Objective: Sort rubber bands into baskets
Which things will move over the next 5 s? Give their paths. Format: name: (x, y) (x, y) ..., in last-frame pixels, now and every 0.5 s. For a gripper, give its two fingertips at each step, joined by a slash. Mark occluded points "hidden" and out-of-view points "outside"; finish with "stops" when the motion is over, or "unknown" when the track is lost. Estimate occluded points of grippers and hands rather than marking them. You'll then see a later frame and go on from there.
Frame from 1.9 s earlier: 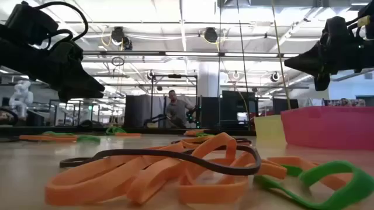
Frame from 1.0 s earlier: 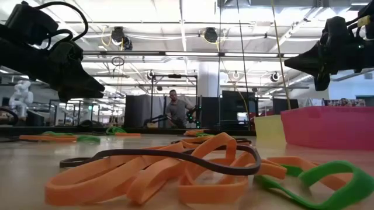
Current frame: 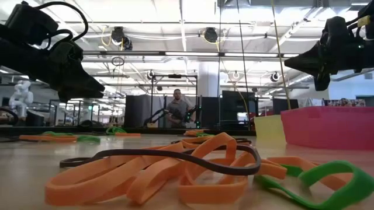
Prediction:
orange rubber band: (225, 155) (225, 155) (225, 155) (225, 155) (225, 155) (225, 155) (225, 155) (225, 155) (225, 155) (225, 155) (232, 158)
black rubber band: (177, 159) (177, 159) (177, 159) (177, 159) (177, 159) (177, 159) (177, 159) (177, 159) (177, 159) (177, 159) (185, 155)
robot's left gripper: (103, 97)/(104, 91) (103, 97)/(104, 91) (103, 97)/(104, 91) (103, 97)/(104, 91) (103, 97)/(104, 91) (103, 95)/(106, 83) (105, 91)/(110, 77) (110, 60)/(112, 45) (92, 75)/(91, 61) (92, 77)/(89, 65) (92, 86)/(89, 75)
robot's right gripper: (283, 64)/(283, 64) (283, 64)/(283, 64) (283, 64)/(283, 64) (283, 64)/(283, 64) (283, 64)/(283, 64) (283, 64)/(283, 64) (283, 58)/(283, 58) (262, 32)/(262, 34) (196, 15)/(197, 22) (216, 25)/(208, 43) (240, 151)/(224, 151)

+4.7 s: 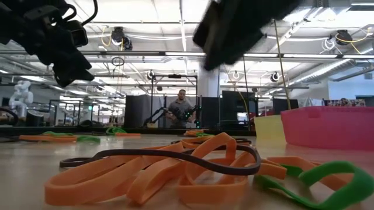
orange rubber band: (225, 155) (237, 161) (248, 166) (230, 135) (228, 80) (293, 74) hidden hidden hidden hidden hidden
orange rubber band: (308, 173) (312, 173) (316, 173) stops
green rubber band: (316, 184) (320, 186) (325, 188) (298, 181) (294, 180) stops
black rubber band: (177, 159) (191, 153) (205, 146) (181, 155) (146, 157) stops
robot's left gripper: (92, 81)/(89, 70) (92, 88)/(89, 77) (93, 92)/(92, 82) (93, 92)/(92, 82) (94, 92)/(93, 82) (96, 92)/(96, 83) (98, 94)/(100, 85) (99, 93)/(106, 83) stops
robot's right gripper: (224, 63)/(210, 79) (250, 162)/(232, 160) (268, 169)/(253, 167) (221, 100)/(220, 100) (232, 60)/(232, 60) (300, 60)/(300, 60) (319, 87)/(319, 87) (335, 94)/(327, 92) (279, 51)/(273, 56) (195, 62)/(202, 66) (190, 111)/(197, 114)

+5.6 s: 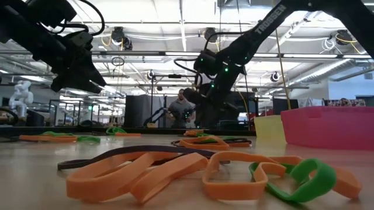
orange rubber band: (194, 133) (194, 133) (190, 130) (184, 118) (194, 113) (203, 129) (203, 134) stops
green rubber band: (203, 135) (203, 135) (200, 131) (191, 114) (203, 107) (200, 130) (200, 134) stops
robot's left gripper: (100, 93)/(106, 85) (100, 93)/(105, 86) (100, 93)/(105, 86) (98, 95)/(103, 88) (98, 95)/(103, 88) (98, 95)/(103, 88) (95, 99)/(100, 92) stops
robot's right gripper: (194, 126)/(202, 128) (194, 132)/(202, 135) (197, 132)/(197, 132) (184, 99)/(184, 100) (197, 103)/(200, 103) (197, 114)/(203, 114) (207, 121)/(213, 121) (217, 139)/(222, 137) (232, 130)/(233, 130) (215, 124)/(220, 124) (214, 134)/(224, 133)

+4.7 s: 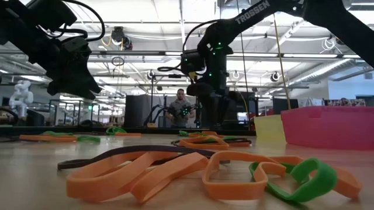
orange rubber band: (205, 134) (205, 134) (210, 113) (213, 82) (273, 76) (326, 93) hidden hidden hidden hidden hidden
robot's left gripper: (95, 99)/(99, 92) (95, 99)/(99, 92) (95, 99)/(99, 92) (95, 99)/(100, 92) (94, 100)/(98, 93) (95, 99)/(99, 91) (104, 89)/(110, 78) (82, 102)/(88, 91) (51, 119)/(58, 114) (49, 119)/(55, 116) (47, 120)/(53, 116)
robot's right gripper: (211, 124)/(220, 124) (217, 139)/(226, 138) (227, 124)/(227, 124) (217, 74)/(217, 74) (290, 61)/(290, 61) (347, 90)/(347, 90) (348, 97)/(353, 97) (244, 58)/(252, 67) (153, 15)/(156, 25) (72, 75)/(80, 79) (56, 112)/(67, 114)

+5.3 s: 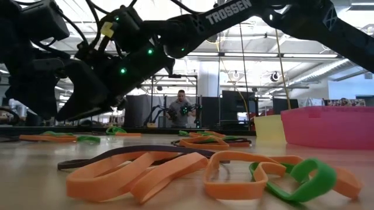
orange rubber band: (49, 138) (51, 138) (54, 138) (160, 75) (279, 72) (335, 102) hidden hidden hidden hidden hidden
orange rubber band: (314, 174) (314, 174) (314, 174) (314, 174) (314, 174) (314, 174) (314, 174) (314, 174) (314, 174) (313, 173) (304, 165)
robot's left gripper: (47, 120)/(53, 116) (47, 120)/(54, 116) (48, 120)/(54, 116) (64, 114)/(70, 108) (73, 110)/(80, 104) (86, 102)/(93, 95) stops
robot's right gripper: (58, 117)/(68, 118) (56, 140)/(68, 140) (74, 139)/(75, 139) (176, 70)/(176, 70) (295, 64)/(295, 64) (347, 103)/(347, 103) (326, 89)/(328, 92) (232, 39)/(234, 47) (230, 58)/(222, 71) (303, 141)/(280, 148) (303, 168)/(285, 168)

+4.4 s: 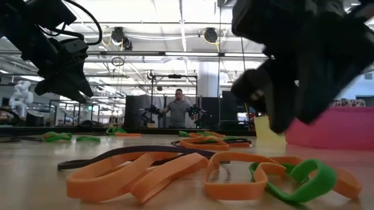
orange rubber band: (314, 174) (305, 166) (296, 158) (296, 105) (300, 79) (317, 94) hidden hidden hidden hidden hidden
robot's left gripper: (85, 103)/(92, 96) (85, 103)/(91, 96) (85, 103)/(91, 96) (85, 103)/(92, 97) (85, 105)/(92, 99) (85, 105)/(92, 99) (85, 105)/(91, 99) (85, 105)/(92, 99) (77, 110)/(81, 104) (70, 113)/(72, 107) (69, 113)/(72, 107)
robot's right gripper: (300, 125)/(277, 134) (292, 165)/(274, 166) (271, 154)/(270, 155) (258, 89)/(258, 89) (290, 68)/(290, 68) (306, 86)/(306, 86) (323, 95)/(319, 95) (267, 72)/(265, 73) (112, 1)/(114, 9) outside outside

